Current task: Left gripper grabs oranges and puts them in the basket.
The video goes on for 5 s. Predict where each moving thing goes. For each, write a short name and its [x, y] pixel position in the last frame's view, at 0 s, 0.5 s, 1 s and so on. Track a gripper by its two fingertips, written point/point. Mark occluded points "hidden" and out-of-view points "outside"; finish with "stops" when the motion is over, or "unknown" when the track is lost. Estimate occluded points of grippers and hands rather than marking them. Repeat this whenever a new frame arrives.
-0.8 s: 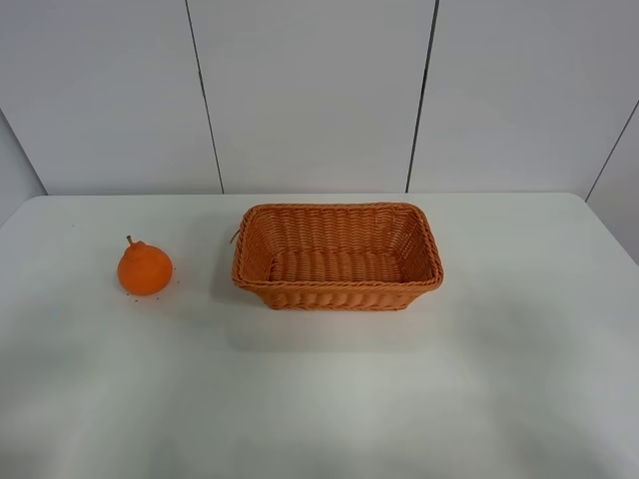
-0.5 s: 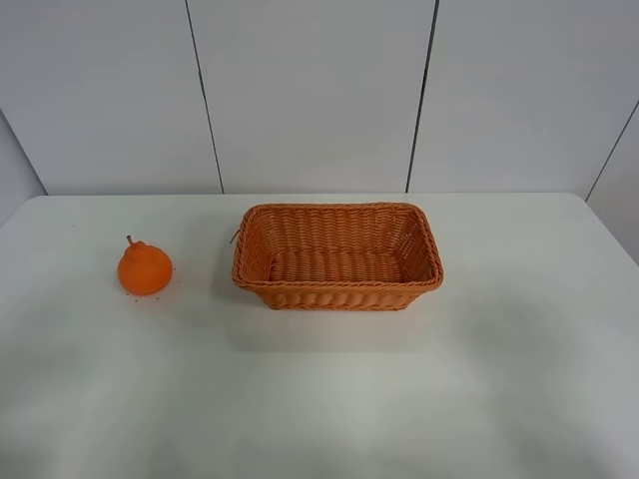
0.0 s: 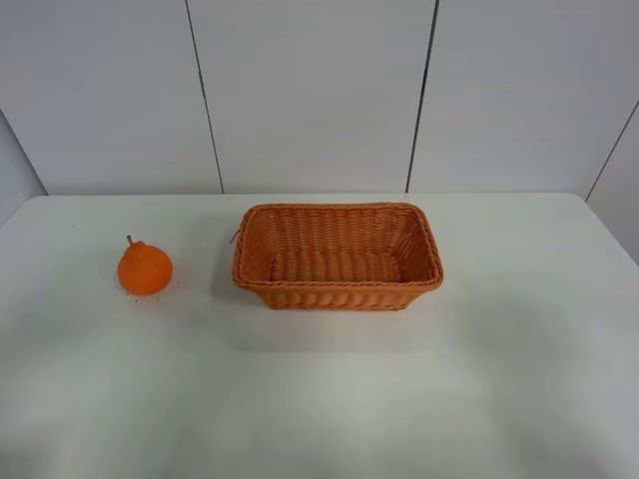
orange with stem: [145, 268] [145, 268] [145, 268] [145, 268] [142, 270] [138, 270] [125, 226] [140, 180] [257, 188] [306, 225] [323, 257]
black gripper: outside outside [66, 202]/[123, 200] [94, 236]/[145, 233] [114, 262]/[161, 260] [123, 265]/[149, 269] [111, 216]/[129, 223] [124, 168]/[144, 178] [246, 176]/[260, 187] [300, 215]/[312, 226] [308, 247]/[338, 259]

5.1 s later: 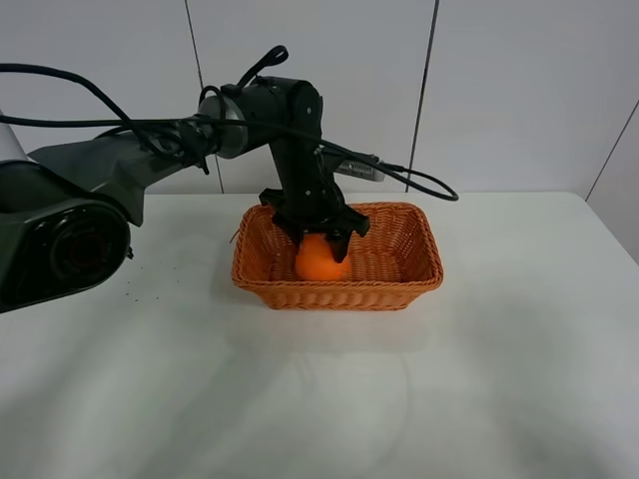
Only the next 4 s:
black gripper: [303, 249]/[339, 261] [293, 187]/[335, 200] [210, 154]/[252, 162] [114, 164]/[158, 166] [67, 180]/[116, 179] [44, 191]/[98, 189] outside outside outside

